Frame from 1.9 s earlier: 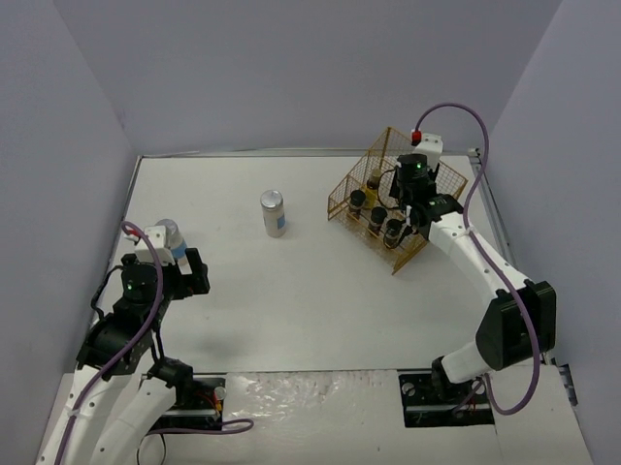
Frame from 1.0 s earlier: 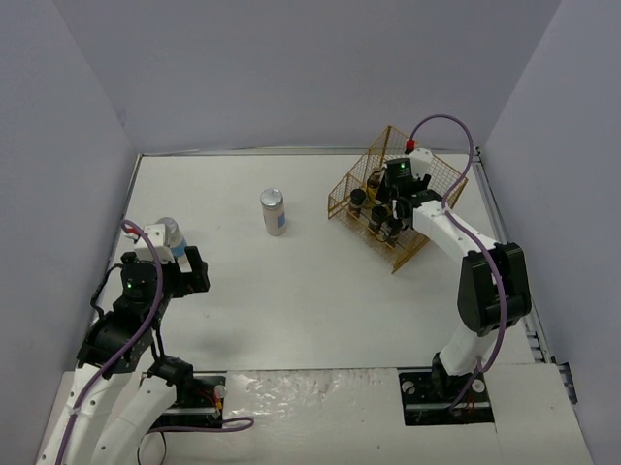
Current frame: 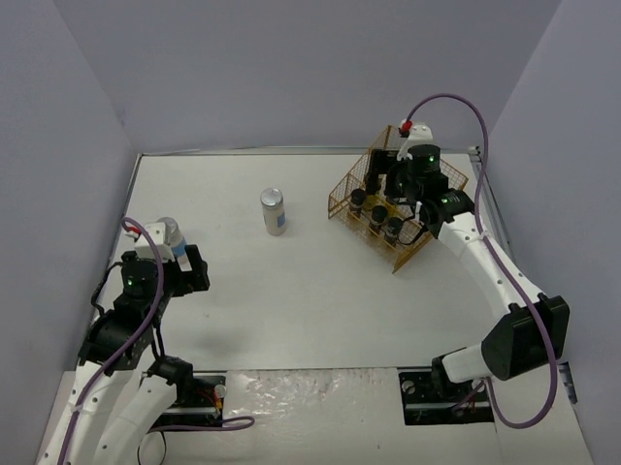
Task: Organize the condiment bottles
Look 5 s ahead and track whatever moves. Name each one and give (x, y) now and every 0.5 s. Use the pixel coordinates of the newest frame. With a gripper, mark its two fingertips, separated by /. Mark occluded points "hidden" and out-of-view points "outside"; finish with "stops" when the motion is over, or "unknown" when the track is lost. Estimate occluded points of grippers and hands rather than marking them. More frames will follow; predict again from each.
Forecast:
silver-lidded shaker with blue label: (274, 213) (274, 213) (274, 213) (274, 213) (304, 192) (380, 138) (406, 140) (400, 159) (394, 173) stops
robot's right gripper: (365, 179)/(398, 178) (288, 201)/(312, 181) (260, 215)/(279, 191) (259, 215)/(273, 196) (265, 207)/(276, 195) (361, 108)/(383, 106) (405, 129)/(425, 133) (401, 144)/(420, 148) (398, 155)/(415, 161) stops

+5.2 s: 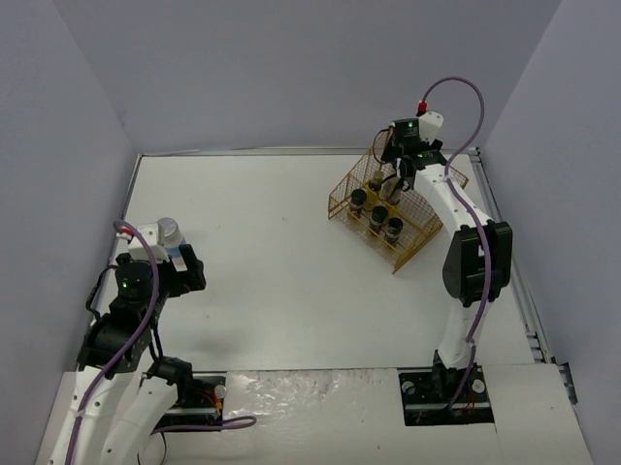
silver-lidded shaker with blue band: (173, 241) (173, 241) (173, 241) (173, 241) (173, 241) (209, 237) (281, 238) (302, 244) stops
robot's left gripper: (164, 268)/(202, 263) (164, 268)/(202, 263) (160, 273)/(197, 263) (150, 247)/(185, 233) (150, 238)/(179, 223) (184, 228)/(201, 222) (287, 212)/(305, 214) (295, 228)/(322, 235) (256, 201)/(291, 203) (169, 241)/(209, 237) (169, 267)/(207, 264)
robot's right gripper: (395, 155)/(415, 164) (393, 154)/(416, 165) (390, 135)/(422, 148) (374, 166)/(406, 170) (372, 178)/(403, 179) (372, 182)/(402, 183) (370, 194)/(400, 194) (363, 203)/(394, 200) (342, 209)/(373, 199) (294, 235)/(320, 215) (289, 249)/(311, 230)

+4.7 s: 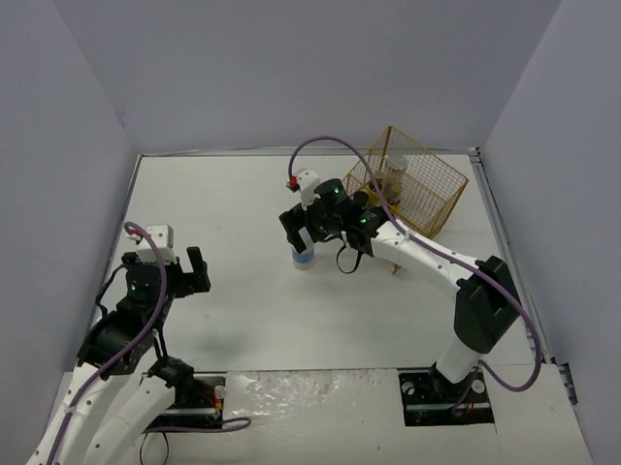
silver-lidded shaker with blue band: (303, 247) (303, 247) (316, 235) (381, 175) (427, 154) (423, 168) (415, 189) stops
robot's right gripper: (288, 240)/(313, 219) (292, 248)/(310, 232) (294, 246)/(307, 234) (349, 161)/(371, 157) (424, 142)/(445, 148) (424, 157)/(443, 164) (419, 173)/(436, 181) (418, 173)/(436, 182) (417, 167)/(442, 181) (430, 140)/(465, 157) (463, 190)/(504, 203)

